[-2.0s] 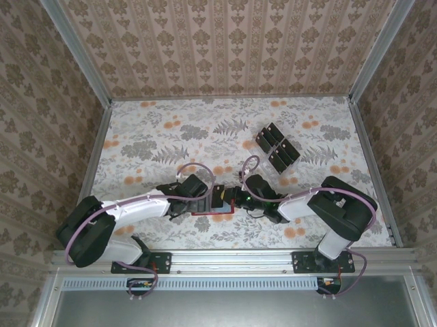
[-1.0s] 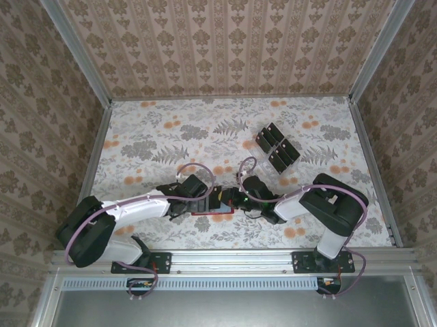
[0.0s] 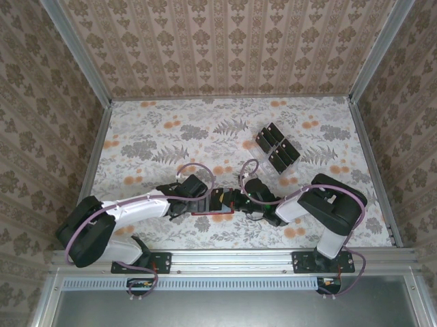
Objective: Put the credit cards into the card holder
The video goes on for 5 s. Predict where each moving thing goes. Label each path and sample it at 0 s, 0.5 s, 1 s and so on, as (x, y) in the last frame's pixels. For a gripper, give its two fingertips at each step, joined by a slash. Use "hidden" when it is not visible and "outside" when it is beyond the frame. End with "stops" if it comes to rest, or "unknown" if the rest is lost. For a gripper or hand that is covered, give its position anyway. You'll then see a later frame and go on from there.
black credit card: (216, 200) (216, 199) (216, 199) (214, 200) (212, 200) (210, 200) (208, 200) stops
robot's left gripper: (174, 200)/(198, 202) (174, 200)/(198, 202) (174, 200)/(198, 202) (174, 200)/(198, 202) (174, 200)/(198, 202) (174, 200)/(198, 202) (167, 195)/(191, 193) (161, 201)/(185, 198) (160, 204)/(184, 200) stops
robot's right gripper: (221, 198)/(221, 199) (220, 197)/(221, 197) (221, 198)/(221, 198) (219, 200)/(219, 200) (218, 200)/(218, 200) (213, 199)/(213, 199) (206, 195)/(215, 197) (214, 188)/(218, 188) (217, 195)/(217, 194) (215, 196)/(215, 196) (208, 195)/(208, 195)

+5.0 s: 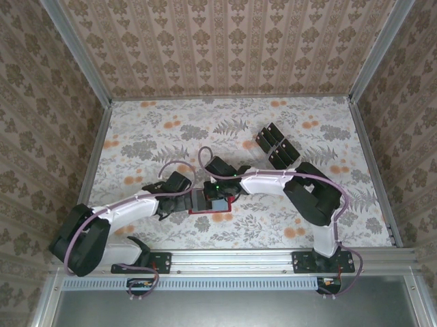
robot's right gripper: (207, 196)/(207, 195) (203, 198)/(204, 197) (210, 199)/(211, 199) (212, 201)/(212, 201) (209, 202)/(209, 202) (206, 201)/(207, 201) (217, 202)/(217, 202) (221, 200)/(221, 200) (217, 201)/(218, 201) (214, 203)/(215, 203) (209, 203)/(210, 203)

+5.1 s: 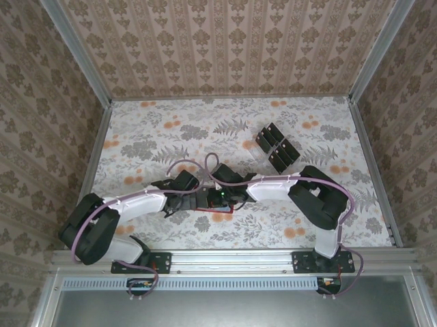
robot's left gripper: (166, 203)/(189, 202) (164, 199)/(188, 196) (161, 201)/(185, 198) (162, 201)/(185, 198) (160, 198)/(184, 194) (160, 194)/(184, 190) (162, 194)/(186, 190) (169, 193)/(193, 191) stops
robot's right gripper: (209, 203)/(210, 203) (212, 198)/(212, 198) (213, 202)/(214, 202) (208, 199)/(209, 199) (210, 199)/(211, 199) (218, 204)/(218, 204) (224, 195)/(228, 194) (233, 194)/(241, 195) (233, 198)/(240, 198) (232, 198)/(238, 198) (232, 198)/(235, 198)

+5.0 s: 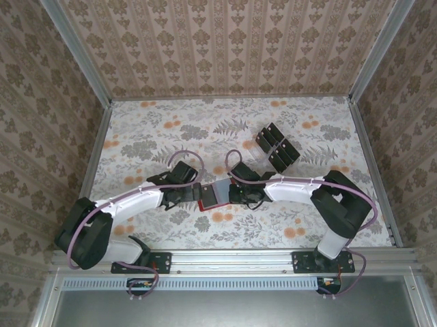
robot's left gripper: (171, 194)/(195, 192) (171, 194)/(195, 192) (166, 192)/(190, 188) (161, 192)/(184, 186) (157, 191)/(181, 186) (157, 193)/(181, 187) (160, 195)/(183, 190) stops
robot's right gripper: (232, 198)/(235, 198) (232, 197)/(232, 197) (218, 193)/(219, 193) (199, 204)/(205, 203) (202, 194)/(212, 193) (207, 196)/(216, 195) (221, 201)/(230, 201) (221, 203)/(229, 203) (221, 204)/(229, 204) (219, 203)/(226, 203) (216, 202)/(224, 202)

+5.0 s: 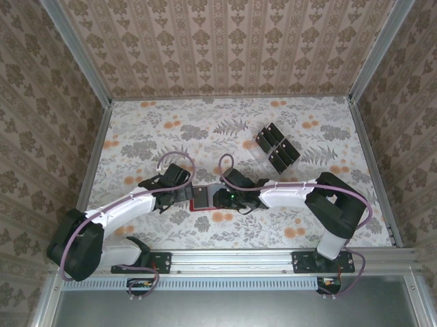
black credit card: (201, 198) (198, 196) (197, 196) (196, 196) (196, 196) (196, 196) (194, 195) (189, 193) stops
red card holder: (210, 197) (208, 196) (206, 196) (206, 196) (206, 196) (206, 196) (204, 195) (199, 194) stops
robot's right gripper: (216, 202)/(224, 202) (213, 200)/(220, 201) (207, 198)/(214, 200) (209, 195)/(216, 197) (216, 196)/(223, 197) (215, 197)/(222, 198) (206, 197)/(214, 198) (201, 194)/(208, 196) (209, 192)/(216, 194) (210, 201)/(217, 203) (209, 202)/(215, 203)

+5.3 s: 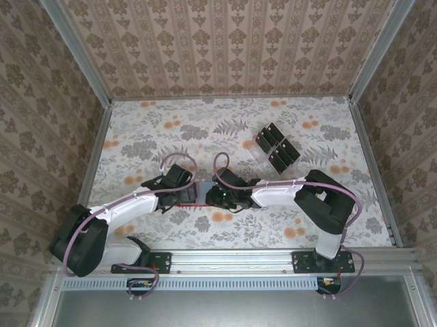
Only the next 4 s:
black credit card: (189, 193) (189, 193) (189, 193) (190, 193) (193, 192) stops
red card holder: (199, 194) (199, 194) (199, 194) (200, 194) (203, 194) (206, 193) stops
robot's left gripper: (166, 194)/(190, 190) (166, 194)/(190, 190) (166, 194)/(190, 190) (166, 194)/(189, 190) (165, 193)/(188, 189) (164, 193)/(188, 189) (156, 191)/(180, 185) (155, 191)/(179, 185) (158, 194)/(181, 189)
robot's right gripper: (208, 200)/(213, 202) (208, 201)/(212, 202) (208, 199)/(210, 200) (204, 197)/(207, 198) (207, 198)/(207, 198) (210, 194)/(212, 194) (191, 189)/(199, 189) (188, 190)/(197, 191) (196, 195)/(205, 195)

